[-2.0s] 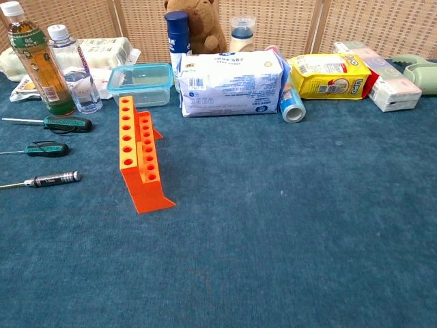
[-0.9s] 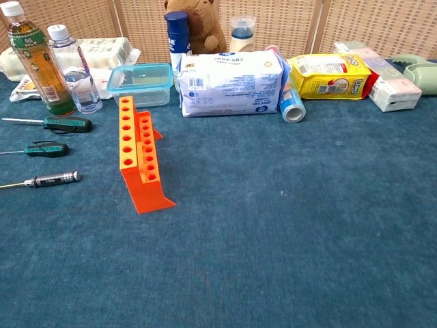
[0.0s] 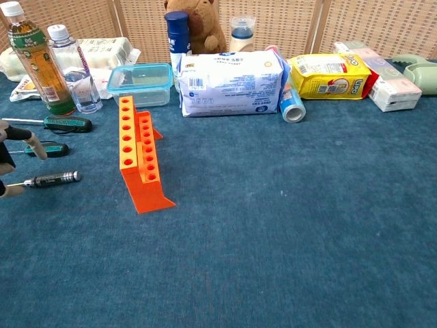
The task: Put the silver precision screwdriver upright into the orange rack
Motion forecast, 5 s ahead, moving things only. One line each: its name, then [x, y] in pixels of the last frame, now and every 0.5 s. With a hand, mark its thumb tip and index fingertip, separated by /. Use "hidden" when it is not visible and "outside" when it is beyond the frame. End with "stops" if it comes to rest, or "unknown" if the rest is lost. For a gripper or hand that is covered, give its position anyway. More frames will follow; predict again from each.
silver and black precision screwdriver: [45, 181] [45, 181] [45, 181] [44, 182] [43, 181] [37, 165] [24, 120] [12, 66] [28, 35] [59, 30] [77, 38]
five-fingered robot hand: [23, 190]/[44, 157] [48, 184]/[66, 161] [55, 189]/[72, 171] [56, 188]/[70, 175] [55, 187]/[69, 176] [44, 168]/[59, 158] [3, 112]/[22, 98] outside outside [37, 7]/[44, 0] [51, 16]/[61, 4]

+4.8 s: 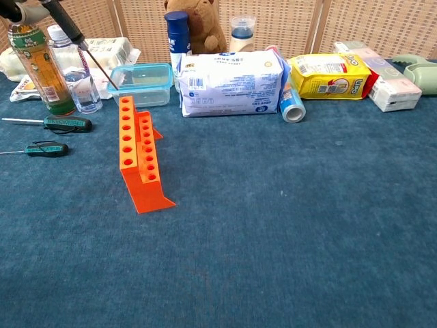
silver and black precision screwdriver: [75, 35] [79, 43] [84, 50] [90, 55] [94, 66] [100, 77] [102, 87] [112, 88] [118, 88] stops
orange rack: [141, 157] [141, 157] [141, 157] [141, 157] [138, 157] [135, 158] [132, 158] [138, 157] [141, 157] stops
five-fingered robot hand: [48, 12]/[57, 0] [55, 23]/[67, 11] [63, 32]/[76, 20] [70, 38]/[84, 26] [74, 46]/[86, 36] [83, 59]/[96, 49] [87, 68]/[99, 59] [89, 73]/[104, 54] [91, 71]/[107, 41] [83, 56]/[98, 11] [72, 90]/[89, 50]

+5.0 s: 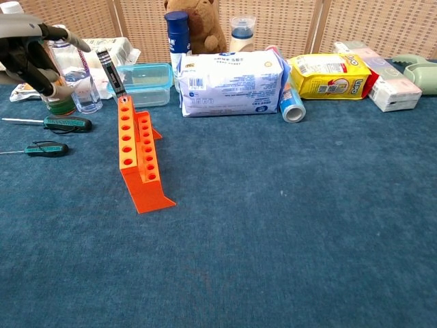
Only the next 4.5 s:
five-fingered robot hand: [72, 90]/[89, 50] [90, 98]/[104, 53] [103, 98]/[118, 54] [102, 81]/[120, 35] [116, 81]/[137, 34] [126, 91]/[147, 45] [122, 94]/[143, 53] [117, 96]/[139, 66] [102, 87]/[125, 59] [96, 51]/[117, 0]

